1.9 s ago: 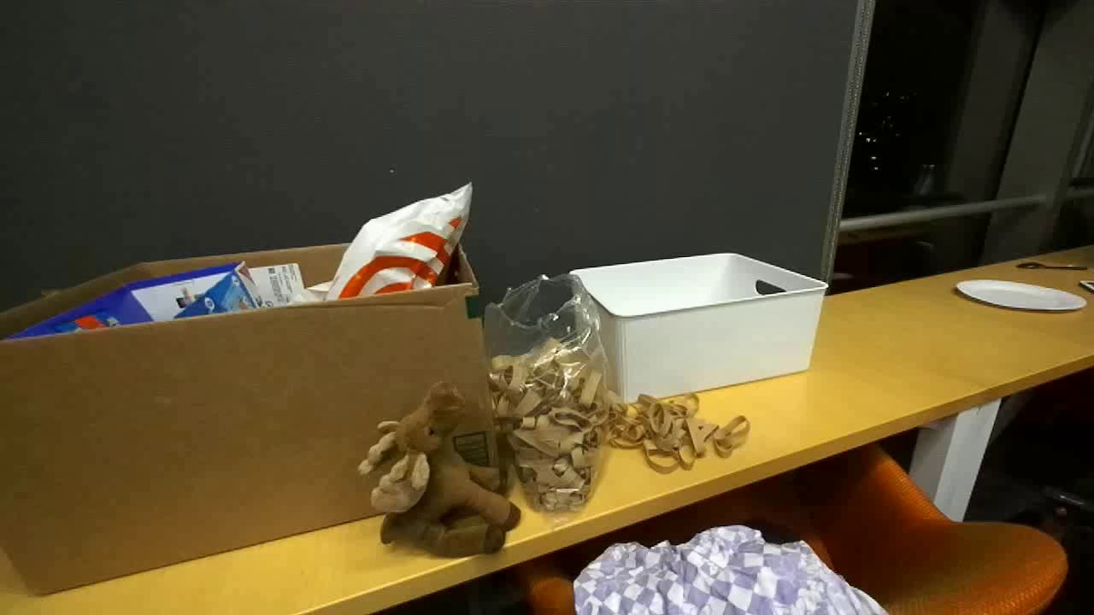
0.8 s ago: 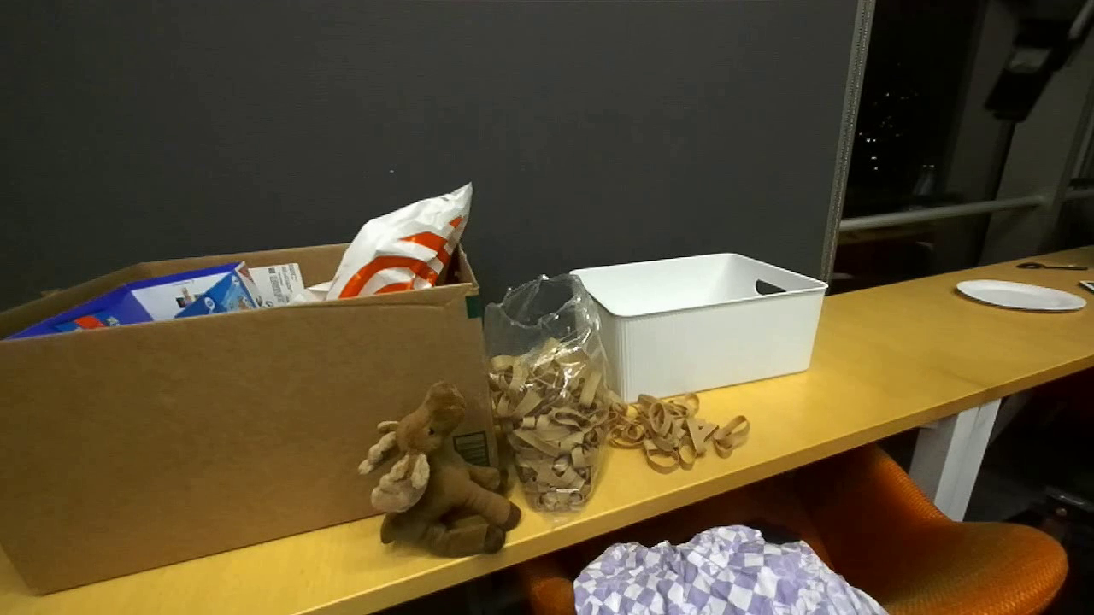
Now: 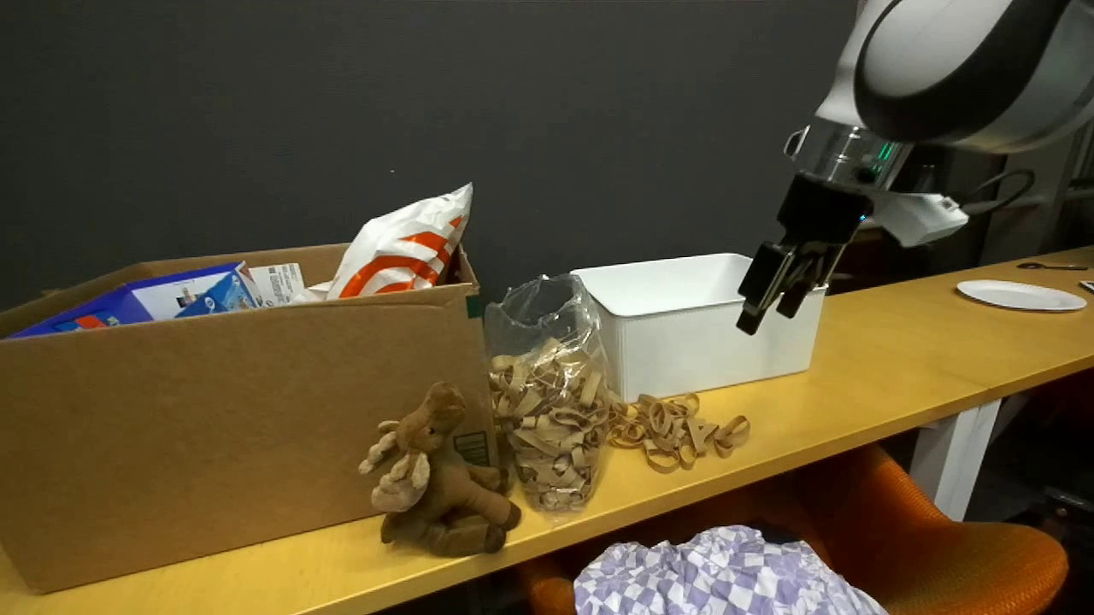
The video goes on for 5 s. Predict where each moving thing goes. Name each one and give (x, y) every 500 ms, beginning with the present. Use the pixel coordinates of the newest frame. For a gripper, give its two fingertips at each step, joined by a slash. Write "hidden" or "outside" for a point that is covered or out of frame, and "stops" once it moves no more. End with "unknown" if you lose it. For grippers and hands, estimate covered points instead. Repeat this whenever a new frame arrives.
large bunch of tan rubber bands: (663, 429) (663, 429) (663, 429) (661, 429) (653, 427) (642, 383) (630, 282) (615, 188) (578, 237) (534, 272) (536, 307)
gripper: (782, 315)/(746, 331) (723, 349)/(686, 363) (689, 402)/(652, 417) (676, 430)/(648, 446) (664, 435)/(656, 440) (654, 394)/(651, 396) (642, 271)/(638, 272) (627, 182)/(623, 182) (588, 238)/(584, 239) (542, 268)/(538, 270) (544, 283)/(541, 285)

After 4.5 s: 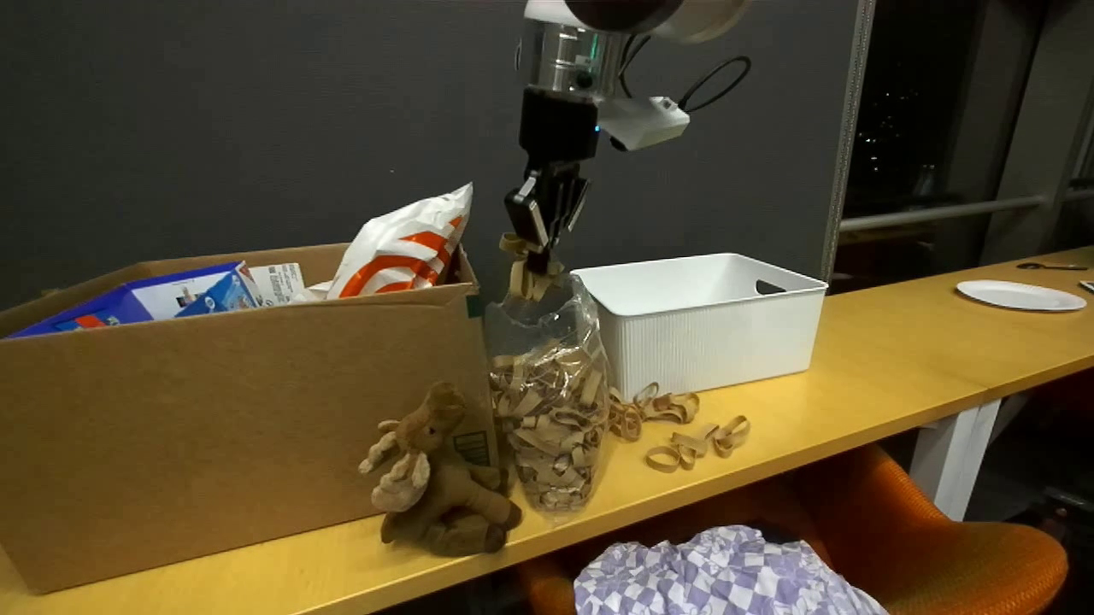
large bunch of tan rubber bands: (533, 270) (536, 305) (538, 339) (540, 362) stops
tan rubber band: (723, 441) (723, 441) (723, 441) (723, 441) (723, 441) (723, 441) (723, 441) (723, 441) (723, 441) (710, 441) (699, 444)
tan rubber band: (735, 429) (735, 429) (735, 429) (735, 429) (735, 429) (735, 429) (735, 429) (735, 429) (735, 429) (722, 433) (709, 439)
gripper: (543, 265)/(539, 267) (544, 283)/(540, 285) (562, 275)/(542, 289) (574, 253)/(536, 276) (651, 234)/(612, 253) (749, 309)/(714, 332) (746, 391)/(714, 419) (715, 399)/(682, 426) (716, 420)/(680, 446) (713, 432)/(677, 458) (695, 442)/(679, 454)

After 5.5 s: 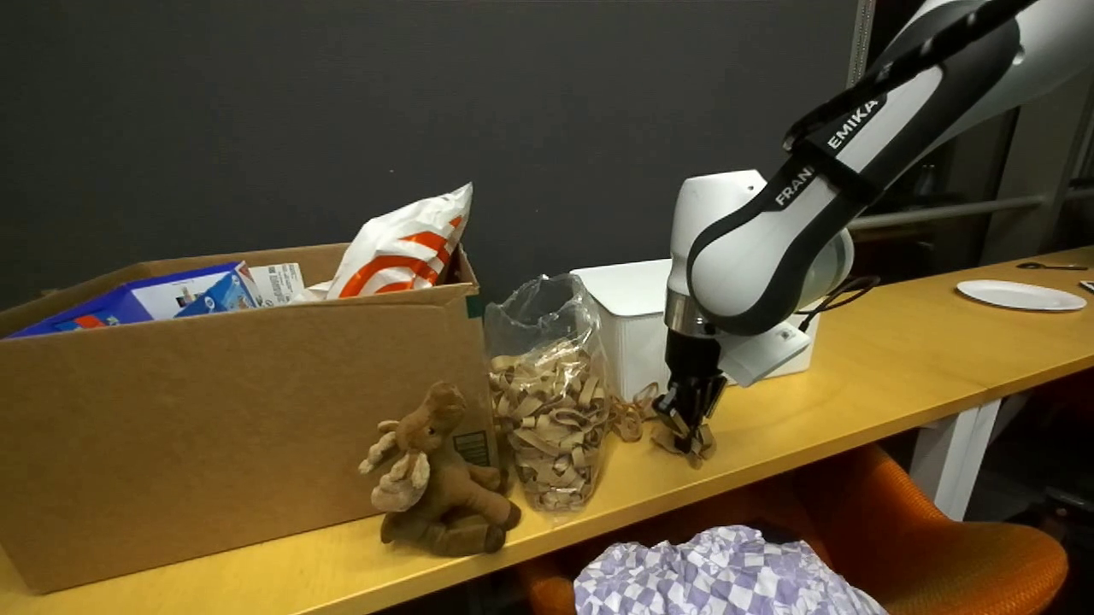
small bunch of tan rubber bands: (682, 441) (664, 397) (651, 272) (610, 235) (570, 265) (540, 299) (525, 316) (530, 345) (533, 362) stops
gripper: (685, 446)/(683, 448) (671, 394)/(669, 395) (656, 264)/(654, 265) (612, 191)/(609, 192) (578, 267)/(575, 268) (535, 284)/(533, 285) (535, 276)/(520, 290) (564, 221)/(525, 246) (689, 233)/(645, 251) (747, 334)/(709, 357) (721, 357)/(685, 380)

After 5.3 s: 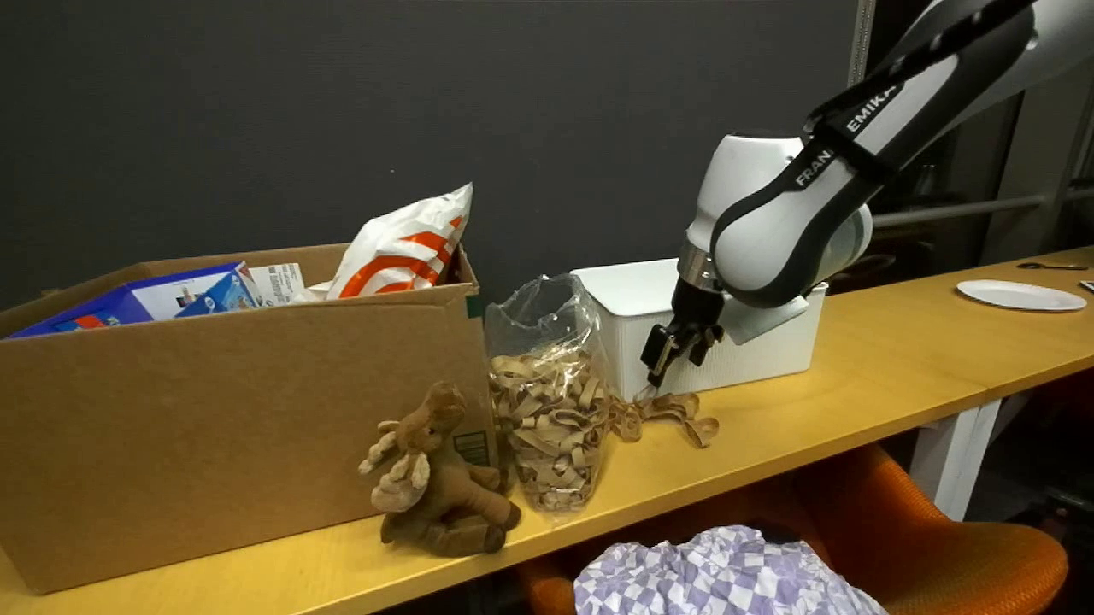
small bunch of tan rubber bands: (632, 413) (632, 413) (629, 413) (638, 383) (648, 352) (655, 315) (639, 200) (577, 263) (540, 303) (529, 320) (530, 357)
gripper: (694, 362)/(657, 382) (668, 391)/(628, 409) (641, 409)/(610, 423) (631, 410)/(622, 414) (634, 395)/(631, 396) (656, 319)/(653, 319) (636, 202)/(632, 203) (573, 271)/(569, 273) (536, 298)/(533, 300) (528, 299)/(514, 308) (538, 273)/(498, 297)

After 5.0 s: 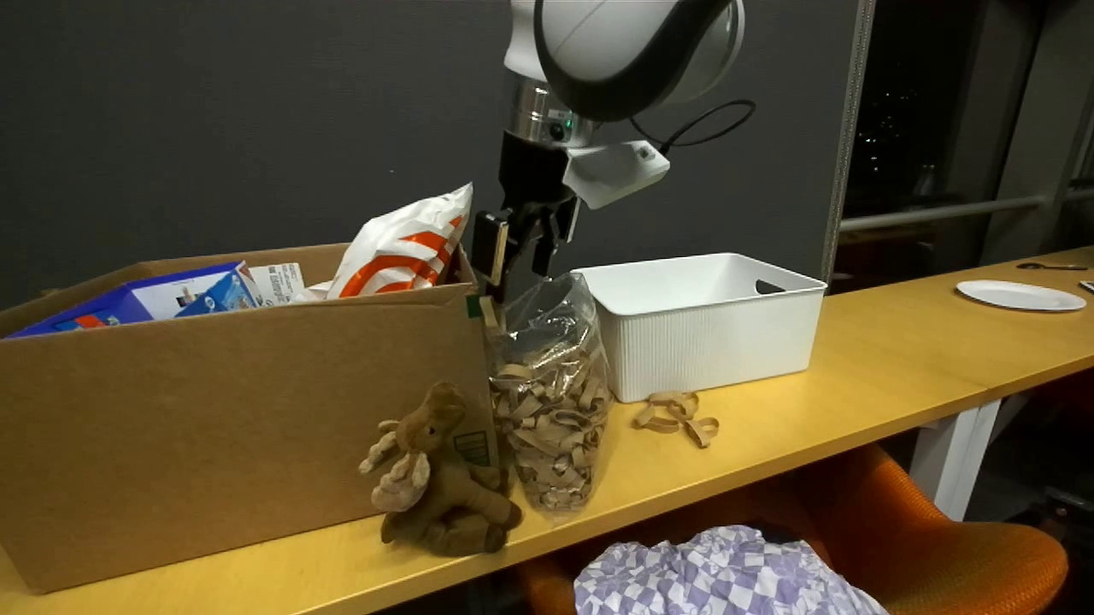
tan rubber band: (694, 430) (694, 430) (694, 430) (694, 430) (694, 430) (694, 430) (694, 430) (694, 430) (689, 425) (702, 419) (691, 360)
tan rubber band: (704, 427) (704, 427) (704, 427) (704, 427) (704, 427) (704, 427) (704, 427) (704, 427) (706, 426) (716, 433) (732, 444)
gripper: (538, 273)/(498, 297) (594, 234)/(549, 256) (676, 238)/(631, 259) (759, 319)/(716, 343) (747, 367)/(708, 391) (721, 397)/(687, 424) (706, 415)/(677, 443) (690, 419)/(678, 431) (682, 419)/(680, 421) (698, 414)/(696, 416) (693, 358)/(691, 360)

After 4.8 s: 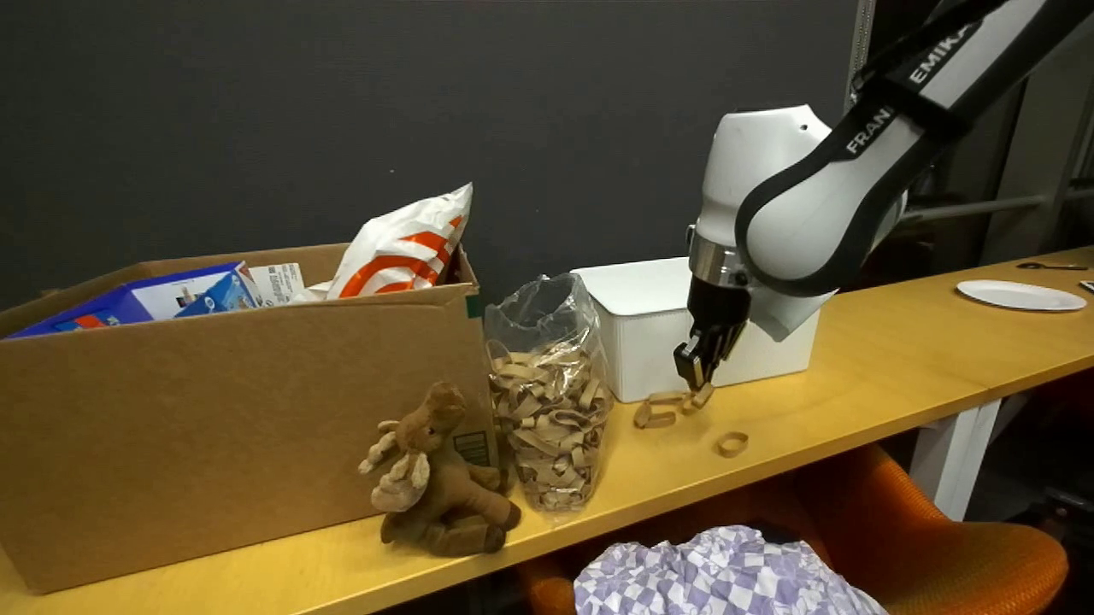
tan rubber band: (701, 395) (674, 307) (600, 227) (573, 294) (535, 302) (537, 349) stops
gripper: (700, 388)/(697, 390) (671, 299)/(668, 300) (599, 226)/(596, 228) (569, 285)/(567, 287) (537, 290)/(534, 292) (543, 285)/(524, 303) (592, 225)/(550, 255) (724, 275)/(681, 301) (764, 333)/(722, 352) (728, 364)/(689, 383) (705, 378)/(667, 397)

